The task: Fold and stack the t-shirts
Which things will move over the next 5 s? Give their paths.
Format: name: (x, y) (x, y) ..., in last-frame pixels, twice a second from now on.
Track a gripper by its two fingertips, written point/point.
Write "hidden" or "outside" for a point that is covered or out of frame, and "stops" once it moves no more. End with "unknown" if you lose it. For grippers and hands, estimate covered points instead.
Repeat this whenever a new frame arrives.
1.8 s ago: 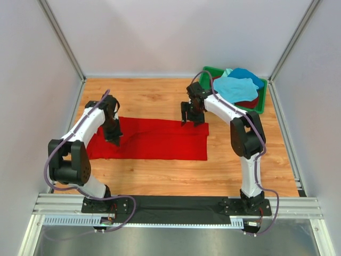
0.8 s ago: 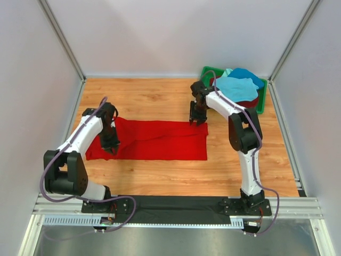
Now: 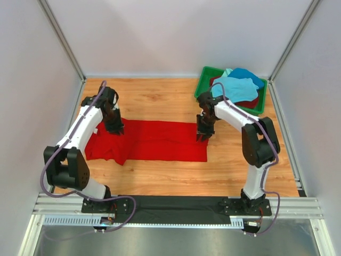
red t-shirt: (147, 141) (147, 141) (153, 139) (159, 138) (159, 138) (159, 138) (159, 138) (159, 138) (158, 139) (157, 142) (156, 143)
robot's left gripper: (121, 135)/(124, 134) (143, 129)/(145, 128) (132, 126)/(137, 125) (106, 155)/(107, 154) (115, 162)/(118, 157) (115, 161)/(118, 157) (116, 159)/(118, 155) (118, 157)/(119, 157) (117, 158)/(117, 158) (114, 161)/(114, 161) (114, 166)/(116, 164)
robot's right gripper: (197, 141)/(201, 142) (195, 130)/(200, 131) (204, 131)/(211, 132) (175, 130)/(187, 131) (141, 156)/(150, 159) (134, 161)/(141, 163) (133, 160)/(137, 162) (133, 161)/(136, 162) (136, 163)/(136, 163) (141, 166)/(141, 166) (140, 167)/(140, 167)

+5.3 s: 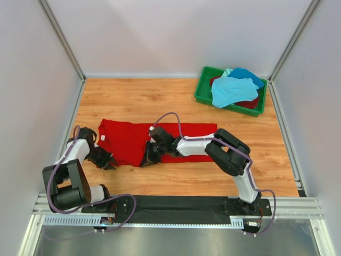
robot's left gripper: (115, 169)/(117, 166) (116, 167)/(117, 165) (116, 167)/(116, 167) (116, 167)/(116, 167) (116, 167)/(116, 167) (116, 166)/(116, 166) (112, 173)/(112, 173) (108, 163)/(108, 163) (109, 146)/(109, 146) (109, 135)/(109, 135) (104, 136)/(109, 131)
robot's right gripper: (140, 166)/(140, 166) (140, 167)/(140, 167) (140, 167)/(140, 167) (142, 168)/(142, 168) (144, 168)/(144, 168) (144, 168)/(144, 168) (145, 169)/(145, 169) (139, 160)/(139, 160) (142, 146)/(142, 146) (141, 139)/(141, 139) (144, 136)/(151, 137)

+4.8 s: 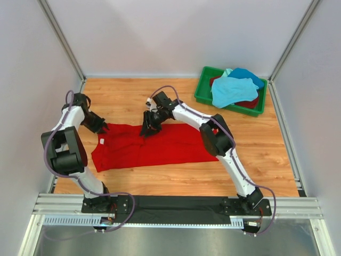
red t-shirt: (155, 145) (155, 145) (155, 145) (155, 146) (156, 146) (156, 146) (151, 133) (151, 133) (153, 136) (154, 139) (154, 139)
robot's left gripper: (107, 133)/(109, 131) (105, 139)/(108, 137) (114, 144)/(115, 142) (112, 151)/(112, 150) (110, 143)/(111, 142) (116, 151)/(119, 148) (108, 122)/(112, 120) (110, 119)/(116, 116) (116, 120)/(122, 119) (125, 109)/(133, 109) (125, 101)/(132, 97)
robot's right gripper: (141, 136)/(144, 137) (144, 139)/(149, 139) (139, 142)/(143, 142) (145, 149)/(145, 149) (141, 137)/(147, 137) (164, 133)/(176, 130) (173, 133)/(186, 129) (174, 137)/(185, 133) (177, 152)/(190, 147) (172, 166)/(186, 161) (166, 151)/(181, 145)

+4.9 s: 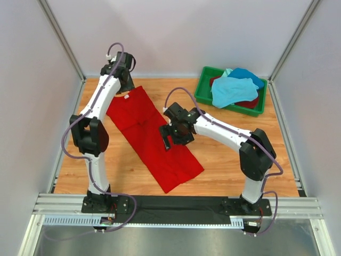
robot's left gripper: (121, 94)/(129, 91) (132, 112)/(138, 109) (143, 107)/(149, 106) (144, 98)/(153, 97) (137, 95)/(146, 94) (145, 99)/(153, 99) (138, 85)/(147, 84) (128, 163)/(134, 161) (133, 188)/(139, 186) (136, 192)/(141, 189) (132, 190)/(139, 185)
robot's right gripper: (167, 151)/(182, 146) (165, 151)/(178, 145) (163, 161)/(177, 156) (160, 157)/(175, 154) (173, 141)/(189, 139) (182, 146)/(197, 146) (176, 148)/(190, 150) (179, 173)/(188, 174) (180, 181)/(187, 182) (179, 181)/(184, 182) (179, 182)/(183, 183)

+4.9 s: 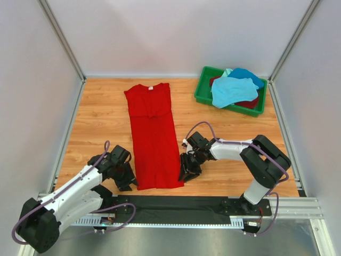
red t-shirt: (155, 137) (154, 137) (154, 137) (154, 139) (153, 130) (152, 122) (152, 120) (152, 118) stops
robot's left gripper: (131, 190)/(139, 186) (133, 190)/(139, 186) (140, 189)/(140, 189) (138, 192)/(138, 192) (135, 169)/(135, 169) (133, 133)/(133, 133) (133, 124)/(133, 124) (133, 123)/(133, 123) (126, 115)/(129, 114) (144, 130)/(145, 130) (147, 118)/(147, 118)
robot's right gripper: (179, 182)/(183, 183) (178, 182)/(182, 183) (180, 184)/(180, 184) (181, 187)/(181, 187) (173, 162)/(173, 162) (165, 128)/(165, 128) (167, 120)/(167, 120) (168, 119)/(168, 119) (173, 111)/(177, 113) (155, 129)/(161, 129) (161, 122)/(168, 122)

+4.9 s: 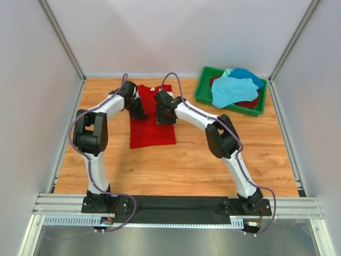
red t-shirt: (151, 116) (151, 116) (151, 115) (150, 114) (151, 107) (151, 106) (152, 115) (156, 133) (157, 133) (160, 132) (161, 131)
robot's left gripper: (147, 120)/(147, 120) (141, 103)/(143, 102) (146, 122)/(146, 122) (147, 121)/(147, 121) (147, 113)/(147, 113) (142, 105)/(142, 104) (146, 119)/(146, 119) (142, 136)/(142, 136) (143, 132)/(143, 132) (133, 133)/(136, 131) (148, 158)/(148, 158)
robot's right gripper: (161, 124)/(168, 124) (164, 99)/(171, 100) (154, 107)/(156, 108) (152, 118)/(153, 119) (160, 111)/(160, 111) (160, 100)/(161, 101) (161, 119)/(162, 119) (171, 139)/(172, 140) (168, 133)/(169, 134) (174, 131)/(177, 132) (161, 159)/(162, 159)

